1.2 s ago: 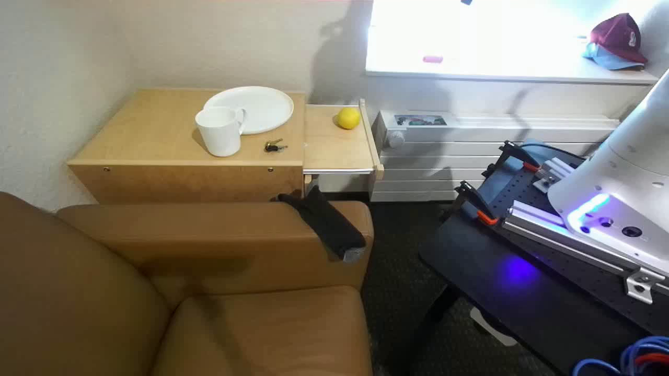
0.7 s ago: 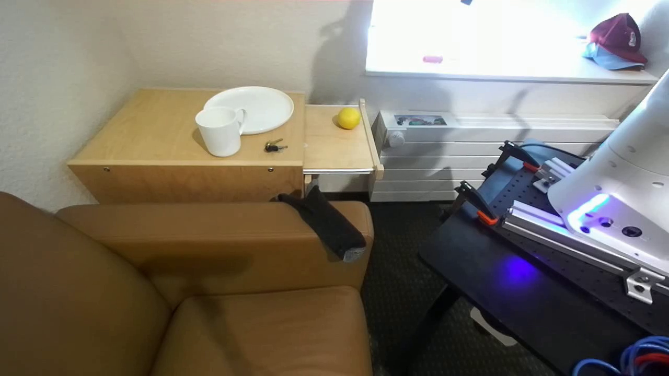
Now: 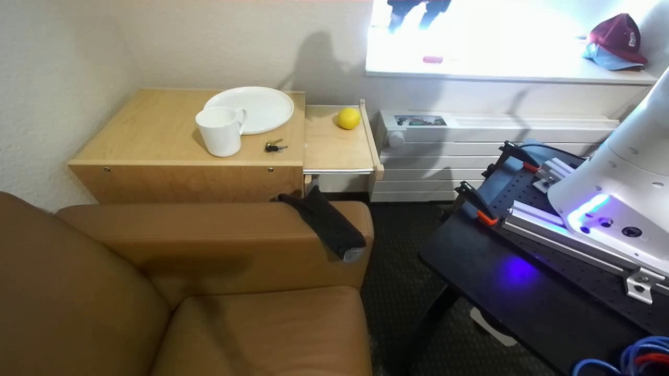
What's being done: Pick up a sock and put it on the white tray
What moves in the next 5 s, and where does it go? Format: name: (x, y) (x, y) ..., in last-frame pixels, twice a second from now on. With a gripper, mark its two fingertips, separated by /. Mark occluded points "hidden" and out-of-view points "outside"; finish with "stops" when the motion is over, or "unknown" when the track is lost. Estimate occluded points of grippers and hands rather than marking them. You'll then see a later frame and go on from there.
gripper: (417, 31)/(392, 34) (397, 47)/(370, 52) (376, 68)/(349, 73) (332, 96)/(304, 104) (328, 102)/(299, 109) (342, 146)/(310, 154) (350, 146)/(319, 155) (352, 175)/(322, 189) (347, 189)/(323, 208) (344, 194)/(324, 210) (335, 205)/(328, 211)

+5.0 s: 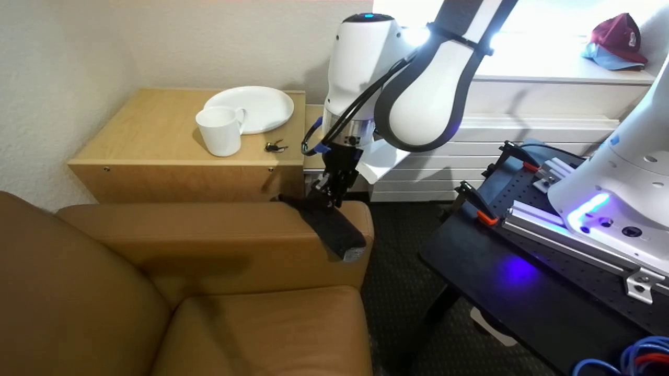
dark sock with grey toe: (324, 221) (325, 221) (309, 176) (296, 137) (287, 116) (256, 54) (247, 37) (259, 58) (258, 82) (256, 91) (258, 92)
gripper: (335, 205)/(328, 211) (331, 207)/(330, 208) (318, 187)/(317, 187) (289, 91)/(288, 91) (290, 98)/(289, 98) (251, 16)/(250, 16) (241, 6)/(239, 5) (250, 36)/(249, 35) (248, 58)/(247, 57) (251, 80)/(242, 75) (249, 68)/(223, 51)

